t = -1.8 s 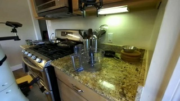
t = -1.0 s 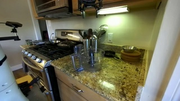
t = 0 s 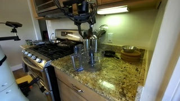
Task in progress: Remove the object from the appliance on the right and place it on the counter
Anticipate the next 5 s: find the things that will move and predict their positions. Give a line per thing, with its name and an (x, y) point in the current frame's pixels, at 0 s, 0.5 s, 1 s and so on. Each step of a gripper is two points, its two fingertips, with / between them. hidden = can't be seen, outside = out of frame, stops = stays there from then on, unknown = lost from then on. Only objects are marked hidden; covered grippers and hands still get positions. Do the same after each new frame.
gripper: (91, 31)/(81, 32) (89, 37)/(79, 37) (89, 39)/(79, 39) (90, 40)/(80, 40) (92, 43)/(83, 43) (94, 47)/(85, 46) (95, 51)/(86, 49) (95, 53)/(87, 51) (94, 53)/(89, 52) (95, 52)/(91, 52) (96, 53)/(90, 52)

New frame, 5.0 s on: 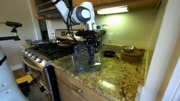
food processor blade with dark shaft: (91, 59) (91, 59) (91, 59) (91, 59) (91, 59) (91, 59) (92, 58) (91, 54) (90, 48) (85, 43) (78, 39)
gripper: (96, 53)/(90, 52) (96, 52)/(87, 52) (96, 52)/(87, 52) (96, 53)/(88, 52) (96, 54)/(89, 53) (95, 55)/(89, 53) (94, 54)/(91, 53) (93, 51)/(89, 50) (92, 43)/(88, 42) (90, 36)/(86, 35) (81, 31)/(77, 31)

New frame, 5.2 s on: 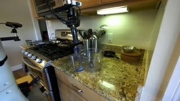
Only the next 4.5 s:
food processor blade with dark shaft: (75, 38) (70, 42) (71, 48) (73, 54) (74, 57) (75, 59) stops
gripper: (77, 32)/(73, 32) (71, 36)/(68, 36) (72, 43)/(69, 43) (75, 49)/(72, 48) (76, 53)/(72, 52) (76, 54)/(73, 53) (77, 53)/(72, 51) (78, 48)/(71, 47) (77, 42)/(71, 41) (77, 40)/(71, 40)

